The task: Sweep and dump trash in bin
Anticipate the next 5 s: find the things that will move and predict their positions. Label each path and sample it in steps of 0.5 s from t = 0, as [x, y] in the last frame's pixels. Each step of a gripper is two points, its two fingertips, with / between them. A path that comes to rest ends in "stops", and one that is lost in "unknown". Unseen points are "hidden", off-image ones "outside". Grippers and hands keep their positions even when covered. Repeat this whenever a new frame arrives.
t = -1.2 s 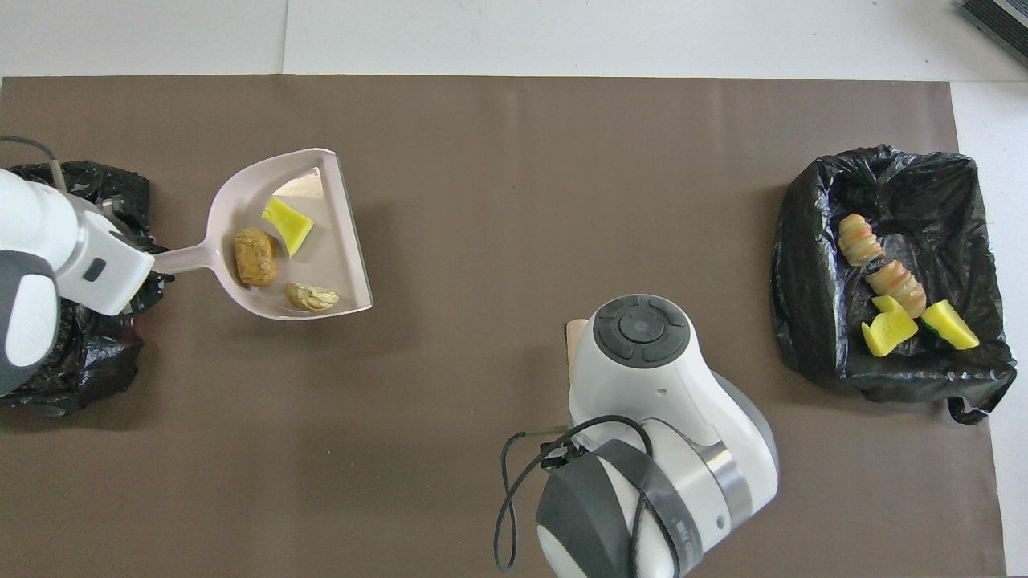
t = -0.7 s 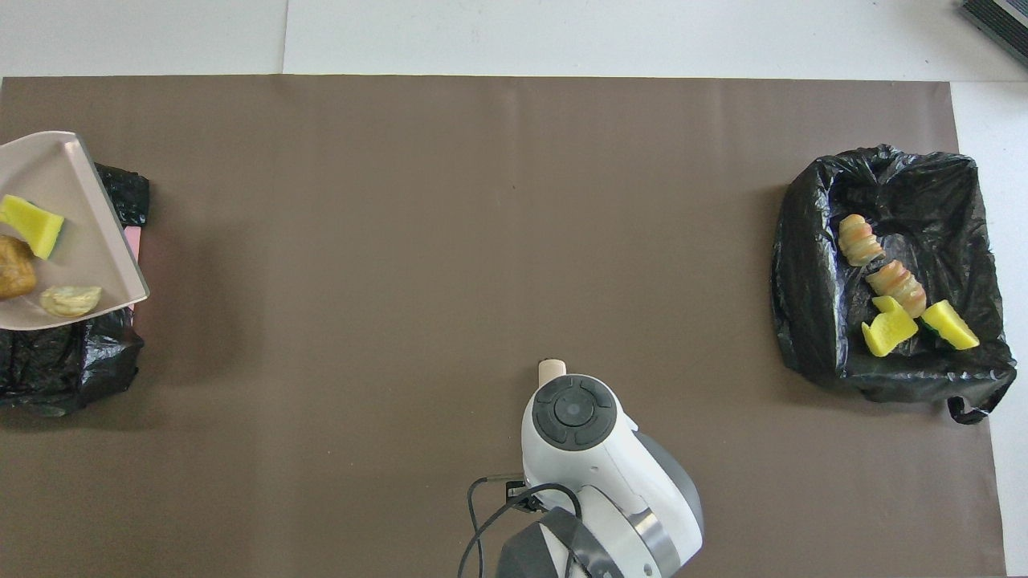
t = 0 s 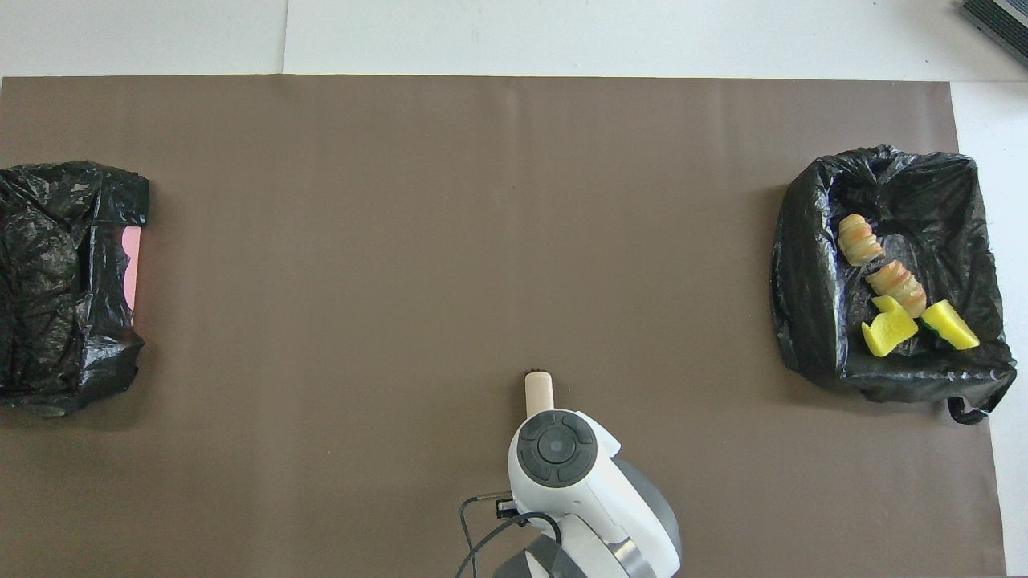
beige dustpan: hidden hidden hidden hidden hidden [136, 217] [301, 201] [438, 192] [497, 182] [519, 191] [530, 202]
robot's left gripper: outside outside outside outside outside [33, 290]/[15, 271] [260, 288]/[238, 279] [432, 278]/[410, 274] [503, 255]/[481, 254] [532, 264]/[512, 263] [535, 270]/[515, 269]
robot's right gripper: [556, 513]/[539, 515] [567, 485]/[517, 487] [596, 375]/[532, 371] [691, 265]/[620, 263] [827, 240]/[747, 245] [965, 251]/[875, 256] [1021, 278]/[925, 280] [1003, 281]/[908, 285] [981, 280]/[886, 288] stops

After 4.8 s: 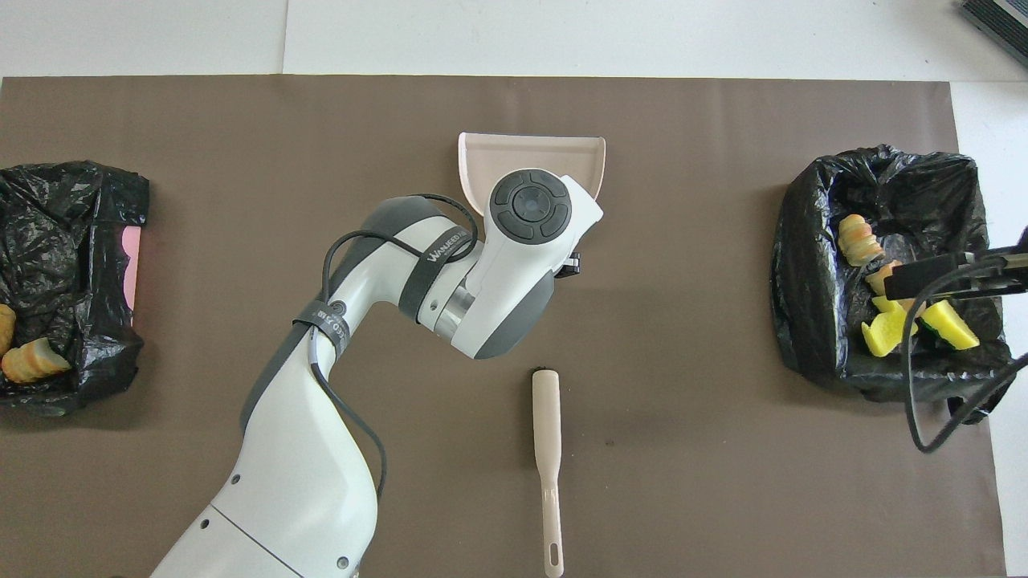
robot's left gripper: [536, 269]/[516, 268] [537, 273]/[510, 272] [541, 259]/[478, 257] [372, 254]/[294, 246] [156, 274]/[67, 254] [76, 293]/outside [65, 295]/outside stops

